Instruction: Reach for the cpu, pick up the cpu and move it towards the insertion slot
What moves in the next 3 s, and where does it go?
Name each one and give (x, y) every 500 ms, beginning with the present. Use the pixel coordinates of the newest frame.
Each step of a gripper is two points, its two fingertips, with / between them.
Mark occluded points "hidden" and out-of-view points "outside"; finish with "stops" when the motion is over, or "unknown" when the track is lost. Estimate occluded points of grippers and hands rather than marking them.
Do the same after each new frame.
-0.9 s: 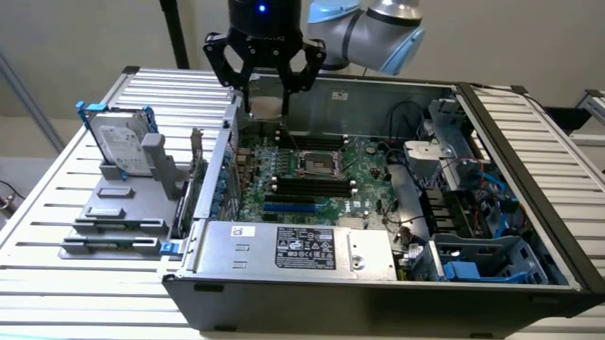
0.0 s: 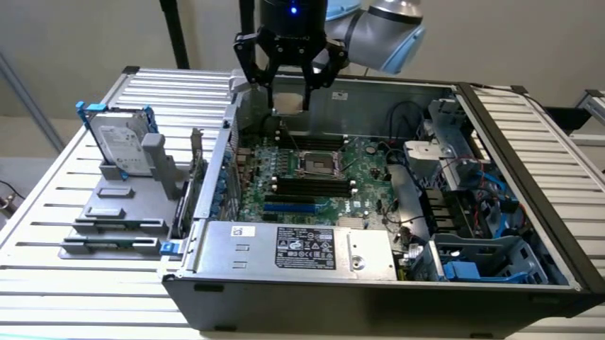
silver CPU chip: (288, 103) (299, 100) (308, 97) (315, 96) (319, 96) stops
gripper: (271, 107)/(305, 110) (282, 104)/(315, 106) (292, 101)/(324, 103) (298, 100)/(330, 102) (303, 100)/(334, 102) stops

